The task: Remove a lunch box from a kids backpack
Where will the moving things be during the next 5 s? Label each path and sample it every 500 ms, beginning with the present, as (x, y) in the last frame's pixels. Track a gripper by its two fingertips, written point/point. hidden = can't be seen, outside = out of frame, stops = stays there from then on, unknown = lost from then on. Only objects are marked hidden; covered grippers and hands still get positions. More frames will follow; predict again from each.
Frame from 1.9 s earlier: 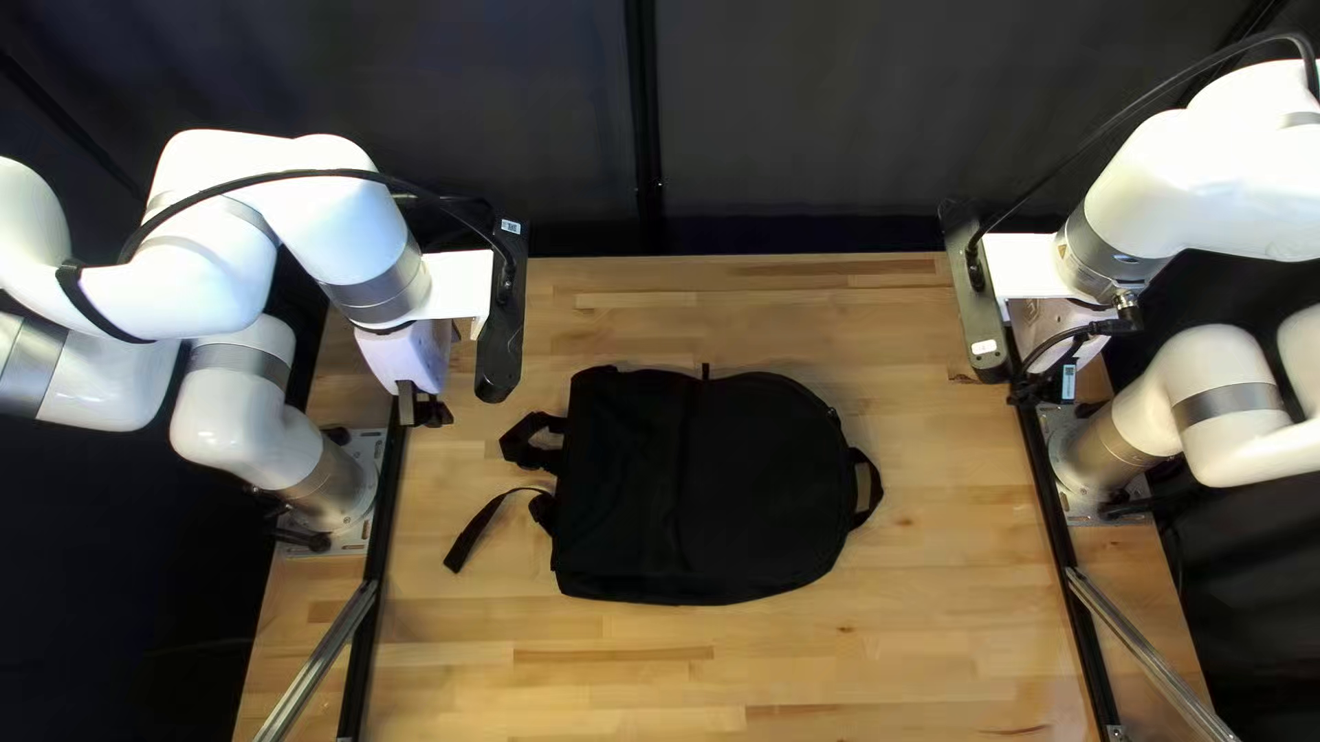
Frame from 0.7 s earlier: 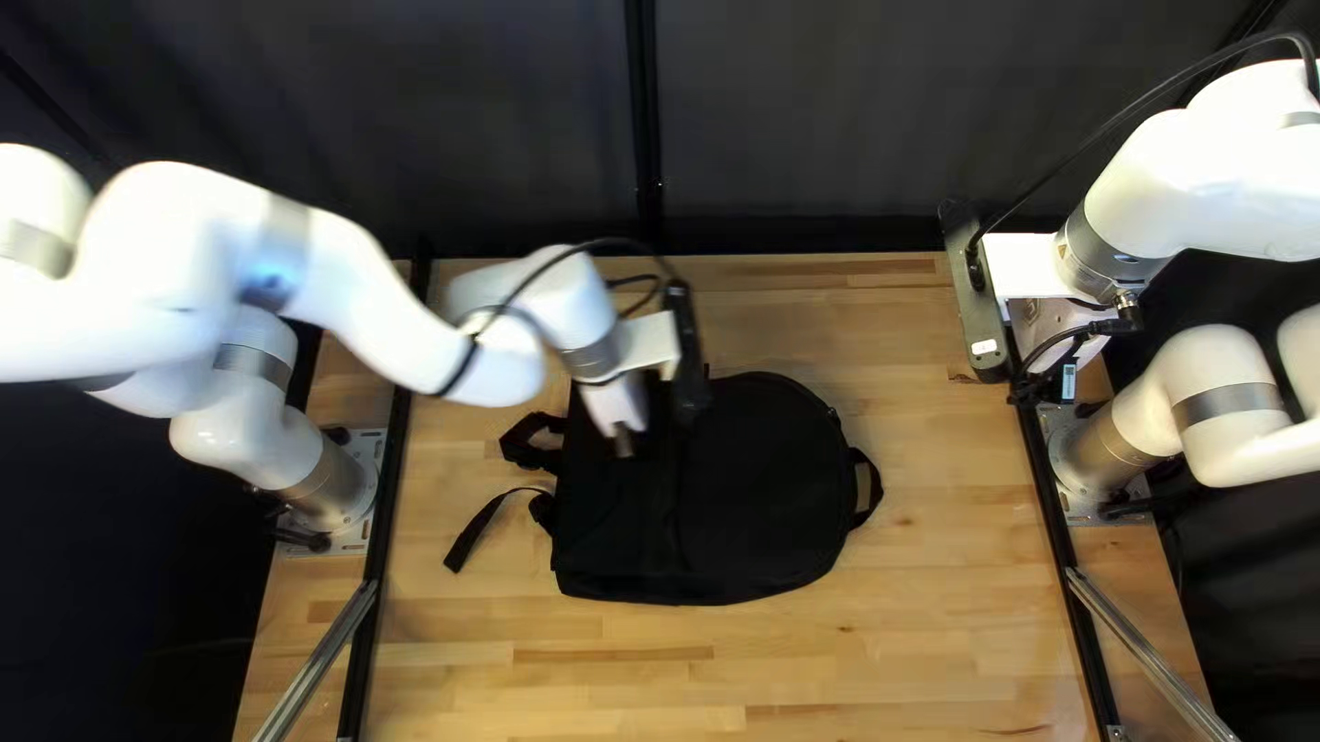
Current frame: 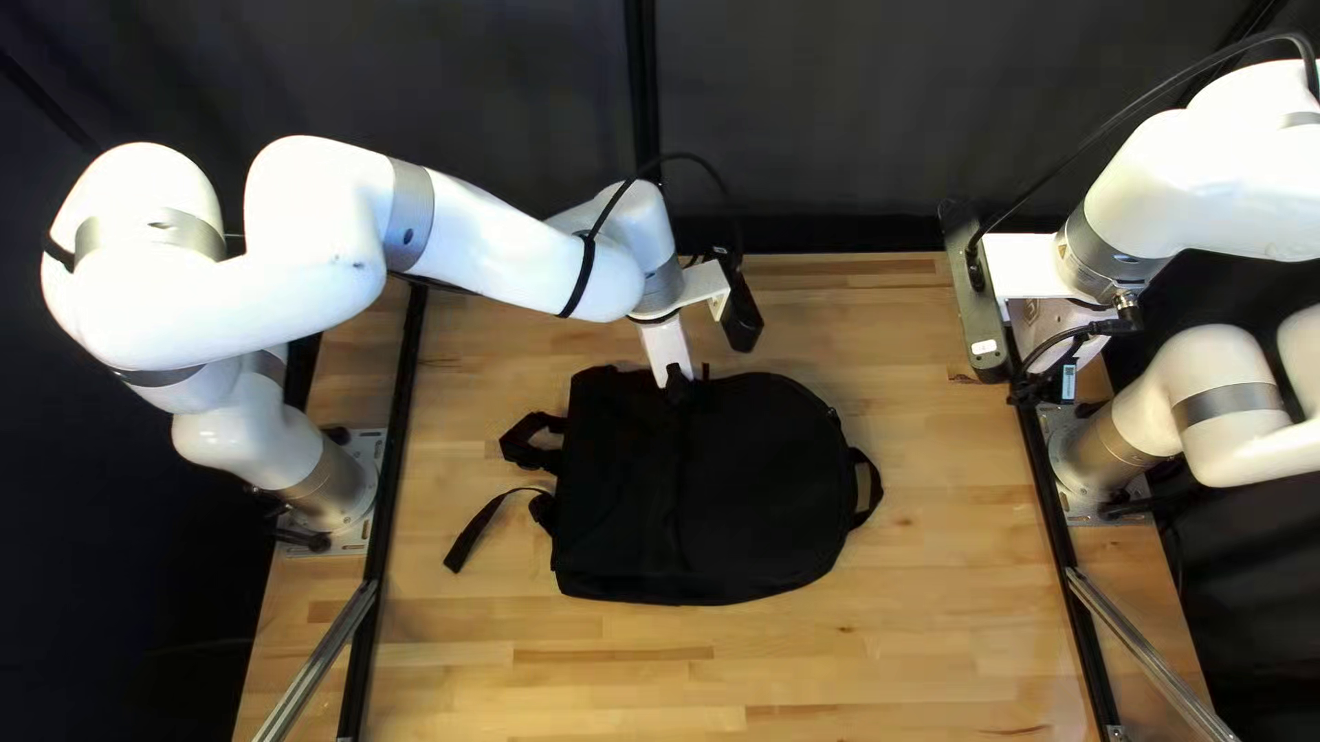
black backpack: (697, 484) (696, 492) (678, 476) (672, 477) (666, 487) (668, 489) (670, 492) (672, 495) (663, 493) (654, 492) (646, 491)
robot's left gripper: (675, 375)/(685, 409) (672, 406)/(672, 406) (643, 389)/(643, 389) (634, 394)/(634, 394) (626, 407)/(626, 407) (634, 414)/(634, 414) (635, 414)/(635, 414) (634, 410)/(634, 410) (627, 405)/(627, 405) stops
robot's right gripper: (1021, 395)/(1001, 321) (1021, 395)/(1001, 321) (1021, 395)/(1001, 321) (943, 418)/(923, 344) (894, 422)/(864, 359) (860, 419)/(831, 361) (857, 428)/(824, 370) (833, 434)/(796, 382) (801, 418)/(801, 418) (804, 440)/(804, 440) (800, 459)/(800, 459)

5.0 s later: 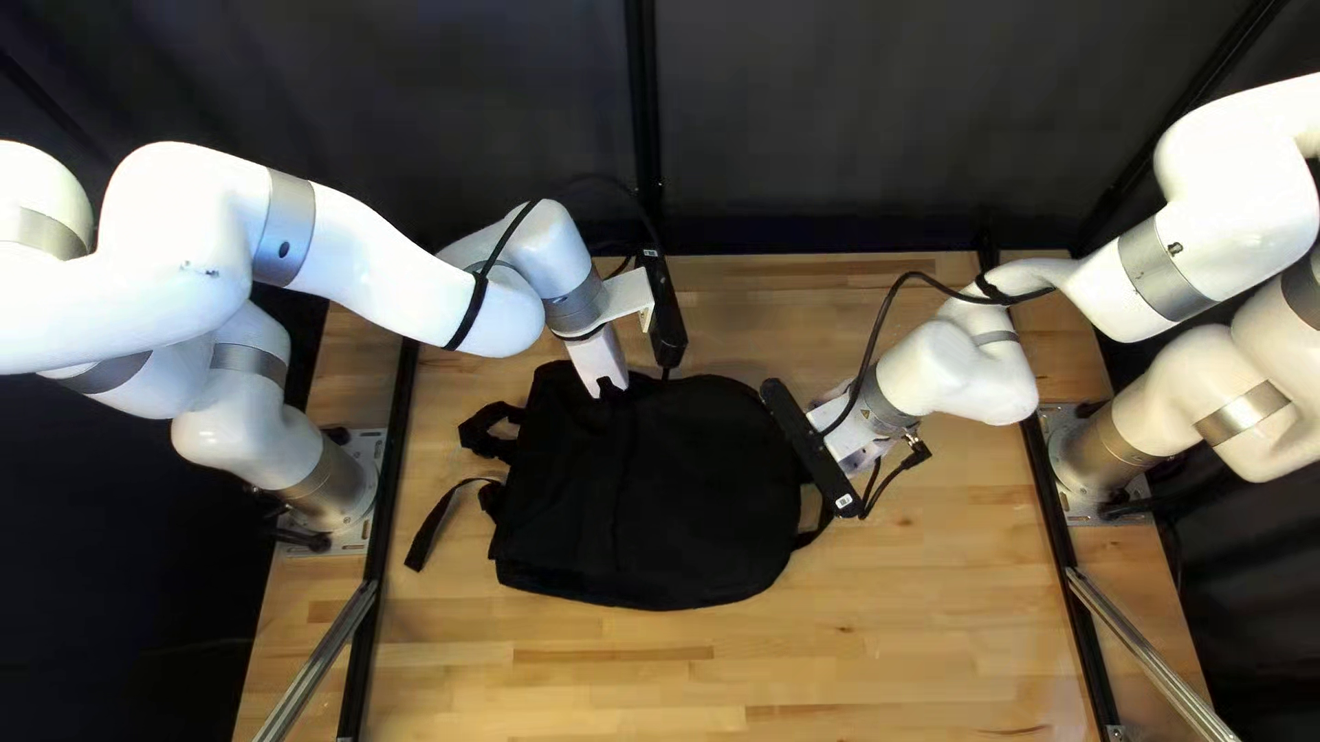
black backpack: (646, 491) (639, 491) (635, 491) (635, 491) (635, 491) (635, 491) (635, 491) (631, 479) (627, 466) stops
robot's left gripper: (624, 398)/(624, 398) (624, 397)/(624, 397) (615, 370)/(627, 419) (631, 386)/(626, 443) (684, 380)/(673, 440) (704, 370)/(696, 427) (707, 400)/(707, 400) (711, 390)/(711, 390) (710, 372)/(710, 372) (706, 359)/(706, 359) (709, 361)/(709, 361)
robot's right gripper: (800, 458)/(800, 458) (796, 471)/(796, 471) (797, 475)/(797, 475) (802, 466)/(802, 466) (802, 469)/(802, 469) (800, 470)/(800, 470) (797, 472)/(797, 472) (797, 474)/(797, 474) (794, 483)/(794, 483) (782, 504)/(782, 504) (774, 514)/(774, 514)

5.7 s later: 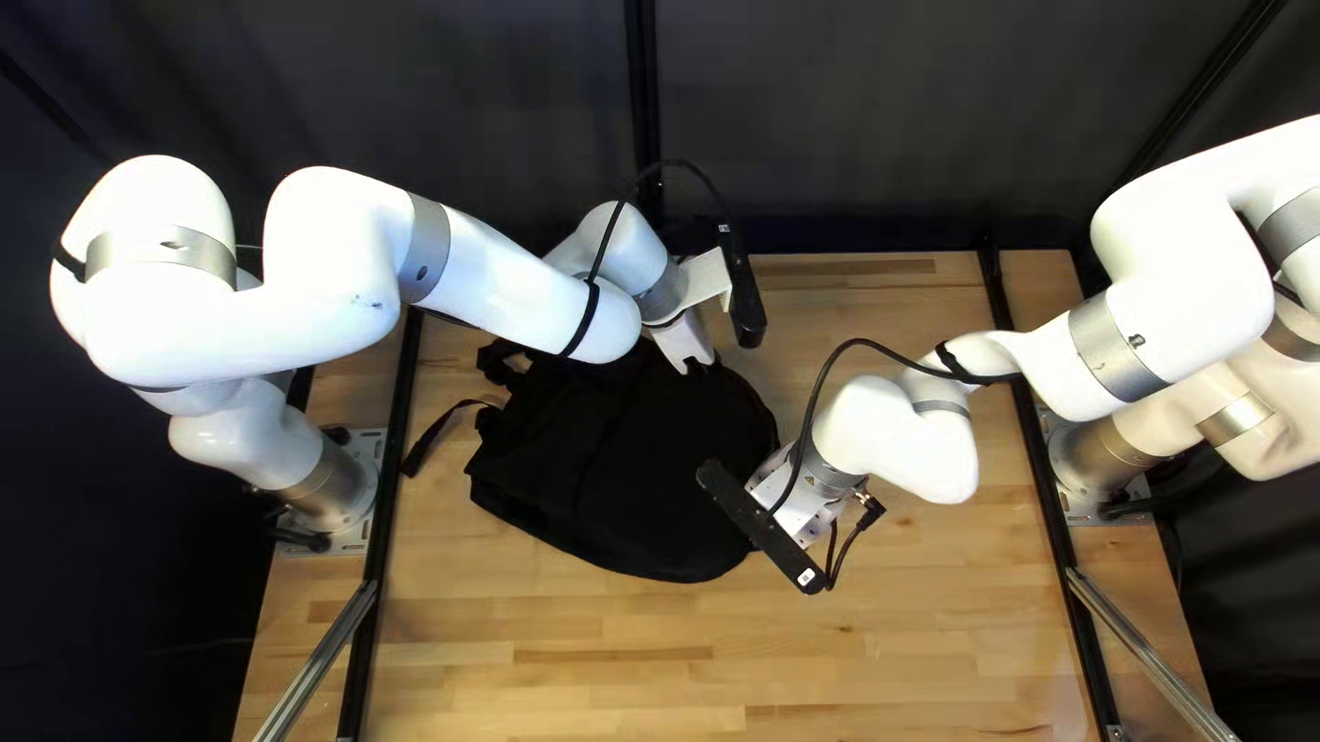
robot's left gripper: (712, 364)/(712, 364) (712, 367)/(712, 367) (714, 369)/(714, 369) (702, 348)/(715, 399) (644, 374)/(652, 433) (585, 467)/(587, 538) (636, 618)/(615, 699) (687, 668)/outside (602, 644)/(565, 731) stops
robot's right gripper: (760, 532)/(760, 532) (751, 543)/(751, 543) (731, 557)/(731, 557) (757, 583)/(702, 536) (812, 569)/(755, 518) (851, 480)/(804, 426) (814, 420)/(773, 368) (679, 377)/(634, 325) (672, 375)/(628, 327) (729, 378)/(683, 334) (834, 405)/(787, 366)

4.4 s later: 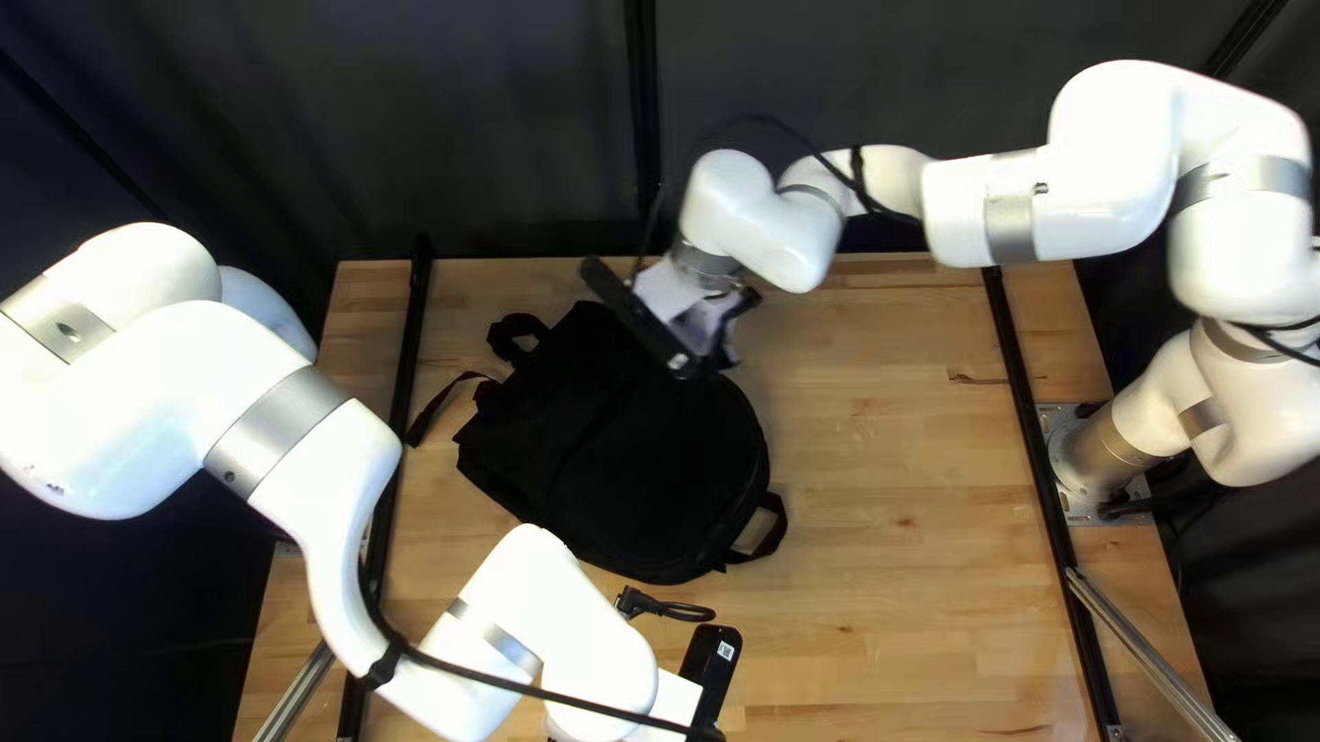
black backpack: (615, 445) (615, 445) (615, 445) (615, 445) (615, 445) (615, 445) (630, 446) (660, 452) (685, 461) stops
robot's right gripper: (702, 374)/(656, 328) (832, 407)/(786, 367) (834, 401)/(787, 362) (835, 396)/(784, 360) (793, 393)/(737, 362) (749, 404)/(749, 404) (748, 408)/(748, 408) (807, 423)/(807, 423) (825, 493)/(814, 483) (873, 470)/(816, 427) (814, 372)/(760, 339)

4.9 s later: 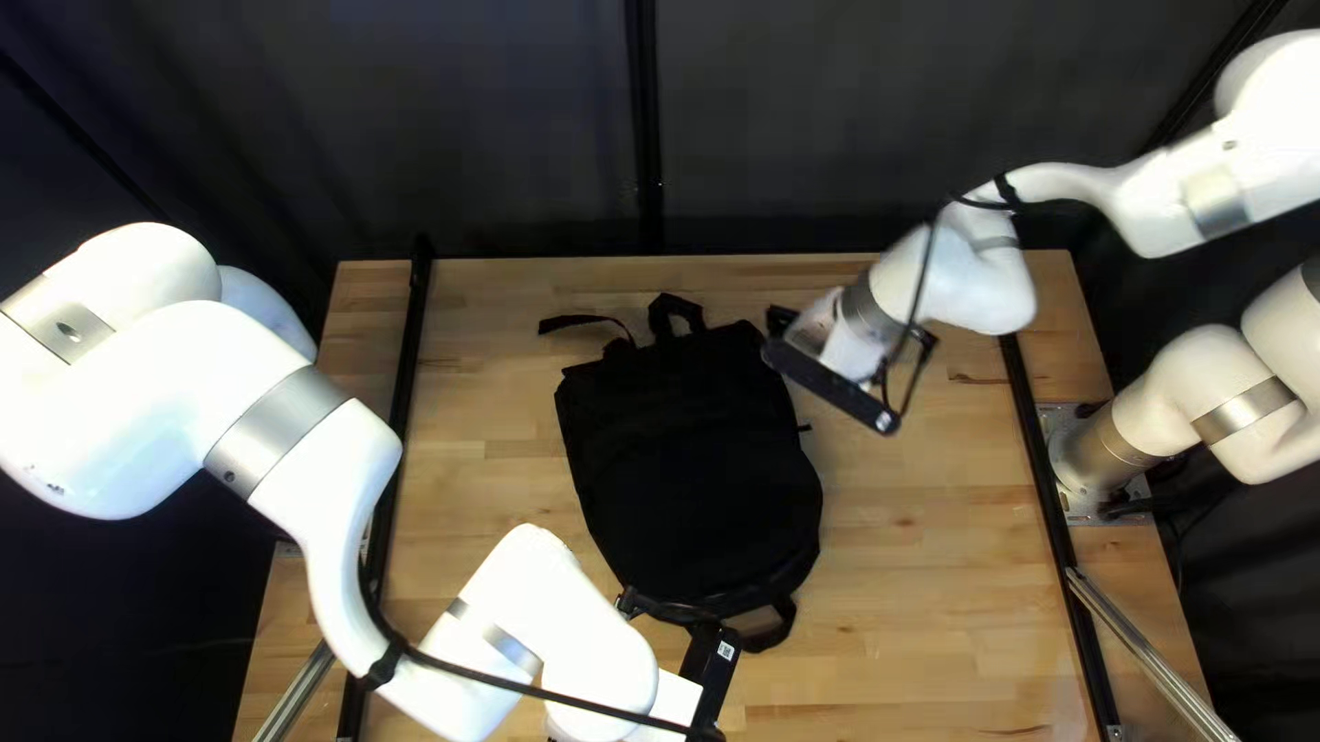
black backpack: (689, 466) (689, 466) (689, 466) (689, 466) (689, 466) (692, 467) (704, 473) (730, 462) (736, 461) (731, 463) (725, 465)
robot's left gripper: (600, 643)/(563, 730) (600, 643)/(563, 730) (600, 643)/(563, 730) (600, 643)/(563, 730) (600, 643)/(563, 730) (600, 643)/(563, 730) (600, 643)/(563, 730) (600, 643)/(563, 730) (600, 643)/(563, 730) (600, 644)/(564, 732) (592, 667)/outside
robot's right gripper: (824, 383)/(768, 349) (805, 358)/(752, 324) (805, 358)/(752, 324) (769, 327)/(712, 298) (766, 355)/(706, 333) (747, 379)/(747, 379) (769, 388)/(769, 388) (806, 379)/(806, 379) (821, 388)/(821, 388) (818, 397)/(818, 397) (813, 400)/(813, 400)

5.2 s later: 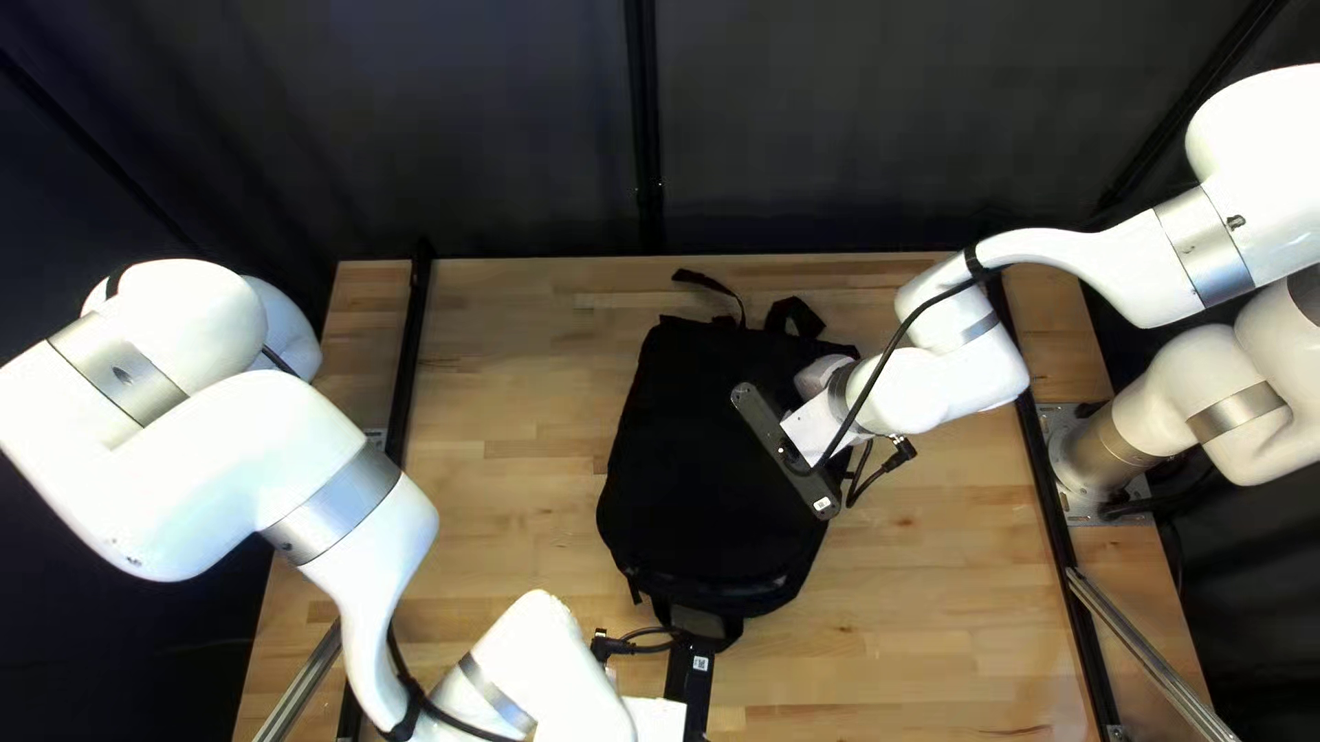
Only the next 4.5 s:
black backpack: (722, 466) (720, 466) (720, 466) (720, 466) (722, 465) (725, 463) (728, 461) (748, 449) (764, 435) (749, 447)
robot's left gripper: (592, 668)/outside (598, 665)/outside (573, 665)/(587, 741) (560, 608)/(582, 669) (579, 587)/(625, 635) (619, 583)/(619, 583) (615, 571)/(615, 571) (629, 557)/(629, 557) (637, 555)/(637, 555) (655, 619)/(655, 619)
robot's right gripper: (808, 401)/(808, 401) (804, 398)/(804, 398) (805, 399)/(805, 399) (806, 401)/(806, 401) (806, 401)/(806, 401) (805, 399)/(805, 399) (811, 398)/(811, 398) (845, 390)/(845, 390) (877, 372)/(852, 347) (881, 369)/(828, 325)

